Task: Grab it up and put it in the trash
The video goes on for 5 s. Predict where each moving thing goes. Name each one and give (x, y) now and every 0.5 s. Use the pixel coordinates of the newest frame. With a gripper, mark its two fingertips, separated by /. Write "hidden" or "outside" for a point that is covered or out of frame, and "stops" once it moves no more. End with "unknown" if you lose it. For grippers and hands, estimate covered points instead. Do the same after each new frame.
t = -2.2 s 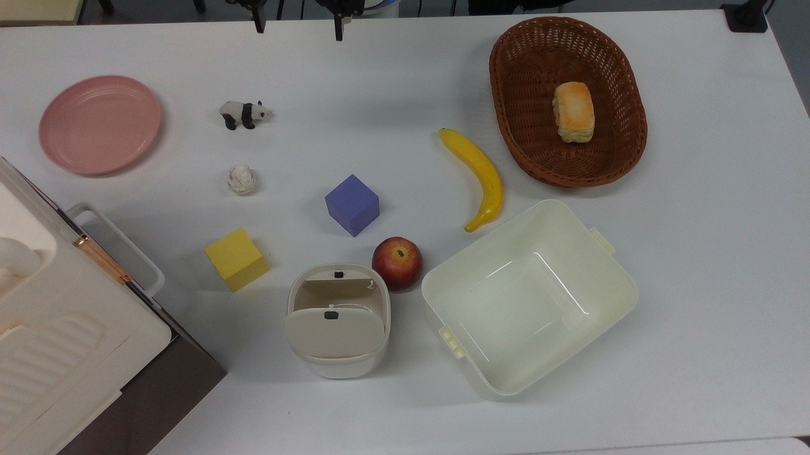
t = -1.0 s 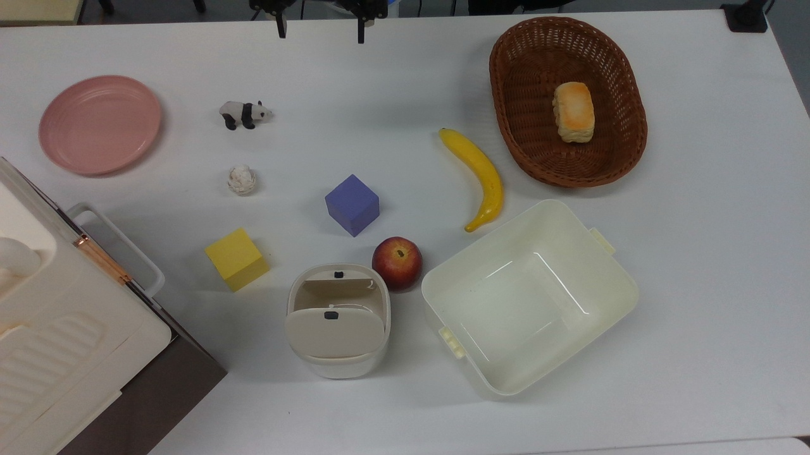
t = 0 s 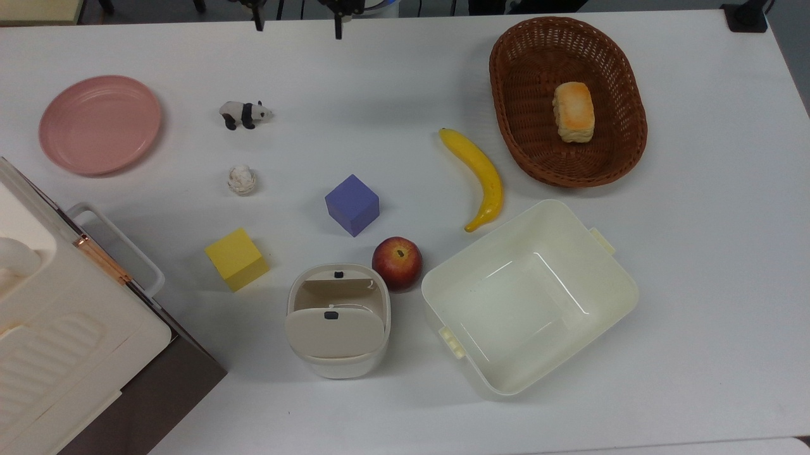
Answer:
gripper: (263, 26)/(334, 34) (204, 29)/(274, 43) (174, 92)/(234, 111) (193, 128)/(247, 149) (205, 155)/(257, 175) (213, 171)/(264, 190) (218, 171)/(268, 190) (221, 170)/(270, 188) (224, 172)/(271, 189) (235, 184)/(256, 194) (241, 187)/(251, 192)

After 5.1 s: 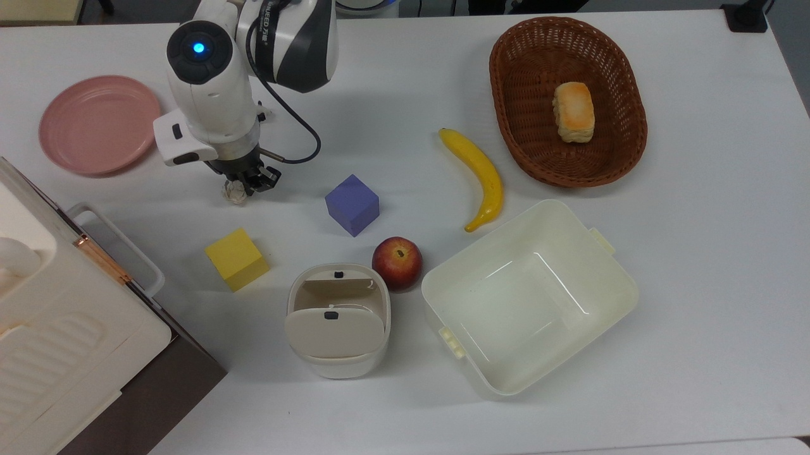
crumpled white paper ball: (237, 192) (234, 193) (222, 204) (244, 218) (288, 248) (315, 280) hidden hidden hidden hidden hidden
gripper: (241, 187)/(251, 192) (242, 189)/(249, 191) (229, 203)/(236, 206) (246, 217)/(253, 219) (304, 248)/(312, 250) (320, 286)/(329, 287) (321, 307)/(333, 308) (293, 297)/(357, 304) (288, 287)/(357, 295) (275, 190)/(347, 203) (282, 95)/(352, 110)

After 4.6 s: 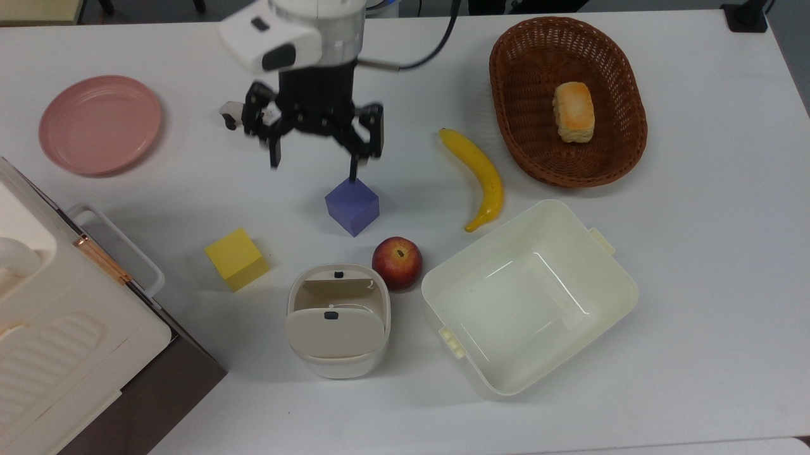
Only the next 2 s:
gripper: (278, 164)/(350, 177) (284, 78)/(354, 93) (297, 51)/(366, 63) (274, 40)/(341, 54) unknown

